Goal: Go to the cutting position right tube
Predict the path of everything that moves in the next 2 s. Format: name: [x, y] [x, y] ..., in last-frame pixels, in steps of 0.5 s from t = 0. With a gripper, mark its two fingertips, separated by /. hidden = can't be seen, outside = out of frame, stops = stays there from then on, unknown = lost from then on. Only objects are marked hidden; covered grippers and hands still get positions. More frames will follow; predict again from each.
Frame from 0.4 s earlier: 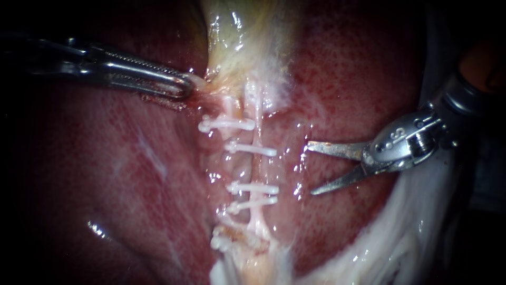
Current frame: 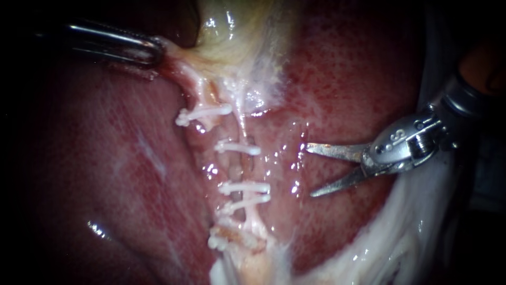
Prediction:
thin pale tube with white clips: [248, 166] [244, 166] [244, 166] [241, 167] [238, 168]
right gripper: [307, 147]/[311, 196] [273, 151]/[276, 197] [247, 158]/[255, 193] [220, 161]/[231, 194] [192, 163]/[207, 194]

